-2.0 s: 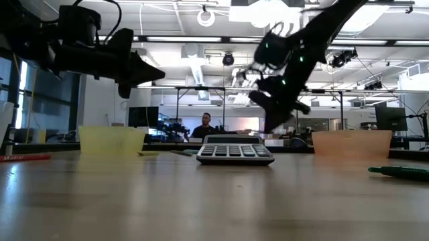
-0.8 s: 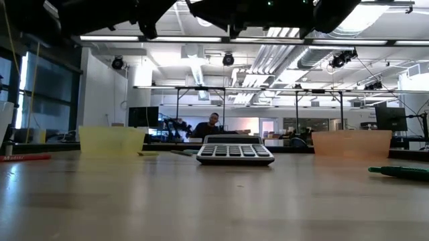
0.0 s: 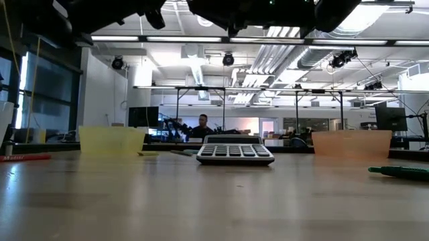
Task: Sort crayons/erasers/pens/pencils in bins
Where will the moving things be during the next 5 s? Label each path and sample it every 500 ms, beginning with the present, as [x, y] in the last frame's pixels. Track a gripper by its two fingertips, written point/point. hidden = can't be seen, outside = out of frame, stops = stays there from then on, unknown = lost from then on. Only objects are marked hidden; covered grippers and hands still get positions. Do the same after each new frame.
dark slim pen: hidden [182, 1] [154, 58] [131, 102] hidden hidden hidden hidden hidden hidden hidden
robot's left gripper: outside outside [154, 44]/[154, 44] [140, 105]/[141, 105] [126, 134]/[127, 134] [122, 130]/[124, 131] [151, 92]/[151, 92] [152, 79]/[152, 79] [152, 73]/[152, 73] stops
robot's right gripper: [192, 6]/[192, 8] [199, 24]/[202, 30] [221, 58]/[222, 58] [228, 77]/[228, 77] [228, 78]/[228, 78] [230, 80]/[230, 80] [233, 77]/[233, 77] [242, 91]/[243, 92] [246, 127]/[253, 129] [244, 150]/[251, 150] [245, 156]/[251, 156]

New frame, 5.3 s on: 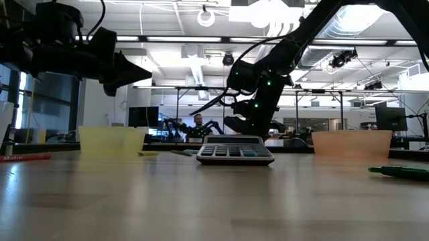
pink pencil: hidden [227, 135] [224, 110] [218, 68] [212, 26] [205, 20] [198, 23] [176, 23] hidden [2, 53] hidden
robot's left gripper: [152, 75]/[152, 75] [152, 73]/[152, 73] [158, 57]/[158, 55] [185, 25]/[184, 15] [203, 5]/outside outside outside [190, 4]/[190, 3] [125, 0]/[125, 0] outside outside
robot's right gripper: [248, 156]/[250, 156] [246, 141]/[246, 141] [228, 108]/[228, 108] [216, 48]/[216, 49] [217, 32]/[217, 32] [217, 31]/[217, 32] [215, 37]/[215, 44] [236, 70]/[238, 72] [255, 90]/[256, 90] [254, 83]/[254, 83] [253, 80]/[253, 80]

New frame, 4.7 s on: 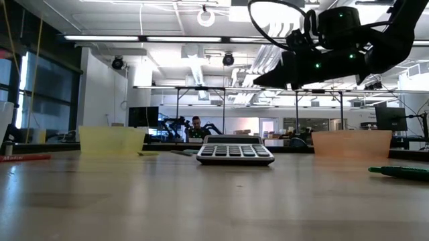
robot's left gripper: outside outside outside outside [92, 27]/[92, 27] [162, 44]/[162, 44] [193, 45]/[193, 45] [199, 51]/[199, 51] stops
robot's right gripper: [254, 82]/[254, 82] [253, 80]/[253, 80] [253, 81]/[253, 81] [253, 81]/[253, 81] [254, 82]/[254, 82] [254, 83]/[254, 83] [258, 95]/[258, 95] [290, 105]/[290, 105] [344, 109]/[345, 109] [397, 131]/[404, 138] [405, 173]/[412, 173]

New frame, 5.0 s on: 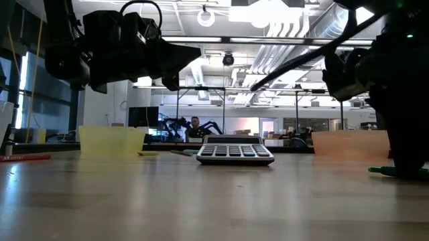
green pen: [404, 173] [410, 172] [379, 143] [347, 114] hidden hidden hidden hidden hidden hidden hidden
robot's left gripper: [200, 52]/[200, 52] [200, 52]/[200, 52] [200, 52]/[200, 52] [200, 52]/[200, 52] [200, 52]/[200, 52] [200, 54]/[200, 54] [200, 57]/[200, 57] [199, 77]/[199, 77] [139, 92]/[139, 92] [49, 115]/[50, 115] [27, 148]/[32, 147]
robot's right gripper: [405, 173]/[412, 173] [414, 179]/[416, 178] [329, 102]/[332, 104] [316, 99]/[318, 99] [330, 119]/[332, 118] [334, 139]/[336, 138] [331, 135]/[337, 132] [291, 97]/[291, 97] [284, 75]/[284, 75] [282, 71]/[282, 71] [282, 70]/[282, 70]

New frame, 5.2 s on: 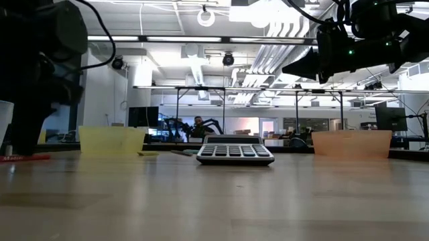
red pen: [23, 158] [17, 158] [40, 139] [92, 109] hidden hidden hidden hidden hidden hidden hidden
robot's left gripper: [21, 154]/[27, 154] [16, 160]/[18, 160] [51, 140]/[51, 139] [125, 86]/[126, 86] [130, 116]/[130, 116] [123, 136]/[123, 136] [121, 134]/[123, 135] [144, 104]/[144, 104] [169, 106]/[169, 106] [184, 133]/[183, 133] [194, 146]/[187, 149]

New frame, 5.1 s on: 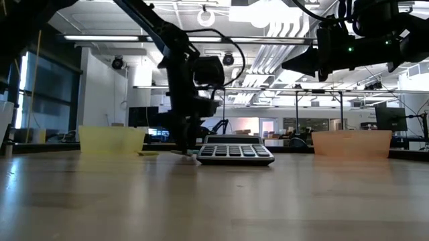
dark pencil: [182, 153] [175, 153] [176, 149] [178, 143] [185, 151] [187, 153] [186, 153] [180, 153] [178, 153] [178, 149] [180, 137]
robot's left gripper: [192, 149]/[185, 152] [187, 156]/[184, 157] [189, 150]/[189, 150] [205, 132]/[205, 132] [207, 138]/[207, 138] [195, 140]/[194, 141] [193, 151]/[188, 153] [183, 153]/[181, 154] [186, 159]/[183, 160] [186, 153]/[186, 153] [192, 129]/[192, 129]

